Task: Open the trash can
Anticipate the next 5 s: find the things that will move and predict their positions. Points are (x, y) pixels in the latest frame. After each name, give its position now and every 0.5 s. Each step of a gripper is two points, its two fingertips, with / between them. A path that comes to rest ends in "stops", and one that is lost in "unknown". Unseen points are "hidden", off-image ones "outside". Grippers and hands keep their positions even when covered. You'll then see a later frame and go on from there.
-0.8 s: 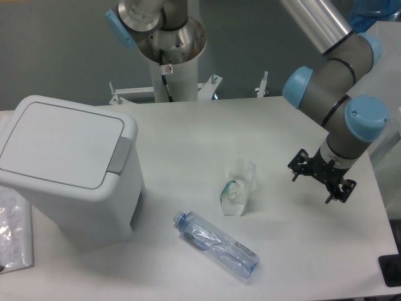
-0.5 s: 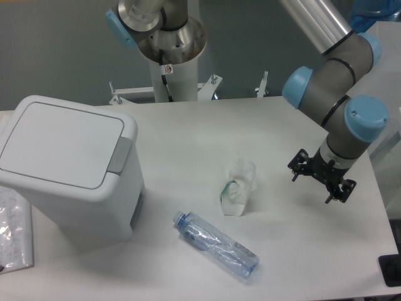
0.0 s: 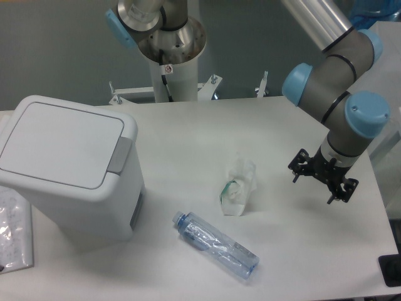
white trash can lid: (61, 145) (61, 145) (61, 145) (61, 145) (61, 145) (61, 145) (61, 145) (48, 134) (18, 111) (13, 108) (13, 108)
gripper: (329, 203)/(296, 184) (321, 220)/(283, 206) (293, 227)/(252, 216) (238, 216)/(192, 202) (184, 170)/(138, 152) (155, 180)/(111, 159) (157, 187)/(114, 167) (157, 187)/(114, 166) (162, 186)/(119, 166) (190, 183)/(145, 165) (285, 209)/(241, 198)

